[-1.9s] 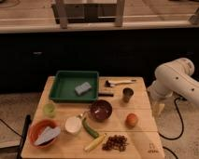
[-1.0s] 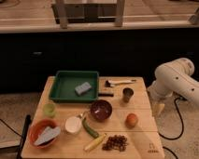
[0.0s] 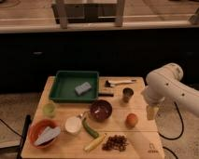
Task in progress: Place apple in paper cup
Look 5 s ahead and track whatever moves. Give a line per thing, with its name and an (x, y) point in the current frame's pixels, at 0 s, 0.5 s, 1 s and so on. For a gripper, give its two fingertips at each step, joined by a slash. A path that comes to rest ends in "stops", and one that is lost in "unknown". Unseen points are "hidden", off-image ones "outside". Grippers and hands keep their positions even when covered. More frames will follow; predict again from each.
robot's right gripper: (150, 119)/(143, 97) (149, 121)/(141, 99) (148, 122)/(139, 101) (147, 124)/(137, 102) (147, 126)/(135, 105) (146, 127)/(133, 107) (146, 129)/(132, 109) (146, 130)/(131, 111) (146, 130)/(130, 112) (145, 131)/(129, 113) (145, 131)/(128, 113)

